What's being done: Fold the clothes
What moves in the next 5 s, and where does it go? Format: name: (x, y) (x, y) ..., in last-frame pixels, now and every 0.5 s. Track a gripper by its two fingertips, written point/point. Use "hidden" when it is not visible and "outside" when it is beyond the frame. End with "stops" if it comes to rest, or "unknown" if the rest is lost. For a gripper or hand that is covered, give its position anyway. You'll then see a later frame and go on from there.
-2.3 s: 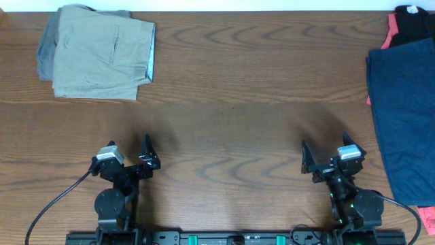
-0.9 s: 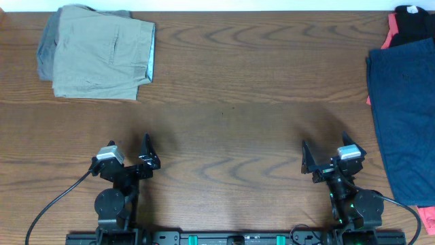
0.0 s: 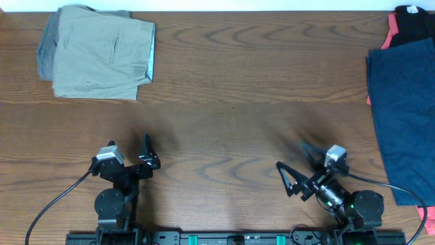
dark blue shorts: (409, 121) (409, 121) (409, 121) (409, 121) (409, 121) (409, 121) (409, 121) (409, 121) (409, 121) (412, 120) (400, 117)
robot's right gripper: (278, 164)/(297, 147) (292, 156)/(312, 132) (304, 74)/(340, 70) (337, 38)/(375, 40) (358, 64)/(391, 62) (359, 70)/(391, 65) (372, 71)/(397, 69) (375, 71)/(389, 72) (379, 71)/(381, 71) (394, 62)/(394, 62) (378, 39)/(378, 39)

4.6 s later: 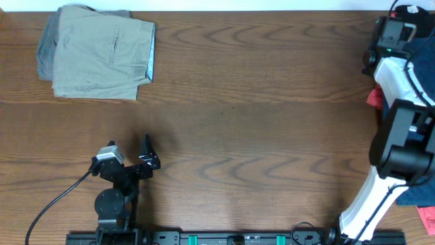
dark blue shorts: (413, 119) (397, 117) (287, 97) (263, 107) (239, 116) (235, 118) (235, 118) (235, 118) (238, 120) (261, 119) (265, 120)
robot's right gripper: (402, 59)/(402, 59) (350, 34)/(350, 34) (211, 78)/(211, 78) (189, 110)/(204, 104) (251, 110)/(284, 107) (298, 112)/(331, 116) (298, 123)/(318, 126) (298, 128)/(314, 131) (312, 136)/(312, 136) (340, 117)/(340, 117) (329, 113)/(360, 121)

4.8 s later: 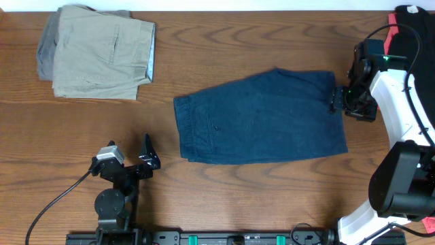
robot's left gripper: (115, 141)/(147, 135) (115, 141)/(147, 135) (115, 141)/(147, 135) (128, 139)/(156, 136) (150, 136)/(176, 142) (144, 127)/(176, 125) (158, 132)/(186, 124) (166, 134)/(192, 126) (172, 137)/(197, 128) (187, 136)/(209, 127) (199, 138)/(200, 137)
robot's right gripper: (332, 112)/(356, 118) (334, 86)/(368, 95) (366, 78)/(401, 91) stops

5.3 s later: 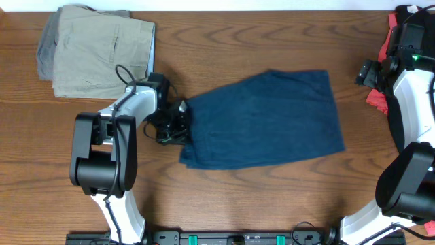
dark blue shorts: (265, 122) (223, 128) (200, 122) (208, 118) (217, 119) (219, 119) (225, 122) (231, 126) (240, 130) (228, 129) (198, 122)
robot's left gripper: (188, 143)/(189, 143) (146, 136)/(147, 136) (145, 118)/(146, 118) (164, 106)/(165, 106) (210, 102)/(211, 102) (232, 121)/(233, 121) (239, 128)/(241, 129) (242, 131)/(243, 132) (240, 123)/(241, 123) (205, 121)/(206, 121) (139, 109)/(140, 109)

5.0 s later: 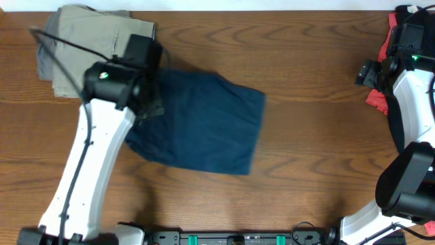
dark blue shorts: (196, 121) (180, 122) (186, 121) (194, 122) (208, 121) (216, 121) stops
robot's left gripper: (137, 109)/(138, 109) (137, 108)/(138, 108) (155, 105)/(156, 104) (181, 108)/(182, 108) (196, 108)/(197, 108) (223, 116)/(224, 117) (233, 127)/(241, 129) (232, 130)/(241, 132) (250, 109)/(252, 109) (256, 108)/(256, 108) (220, 96)/(252, 101)

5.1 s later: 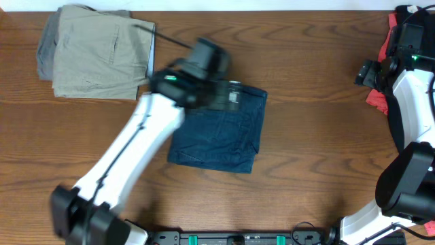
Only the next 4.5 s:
dark blue shorts: (217, 123) (217, 123) (217, 123) (219, 123) (216, 120) (201, 102) (170, 58) (148, 47) (140, 43) (135, 41)
robot's left gripper: (199, 95)/(233, 97) (140, 107)/(170, 99) (164, 121)/(185, 112) (172, 123)/(191, 114) (194, 127)/(195, 126) (175, 91)/(175, 91) (146, 47)/(147, 47) (124, 42)/(125, 42) (115, 32)/(116, 32) (114, 33)/(115, 33)

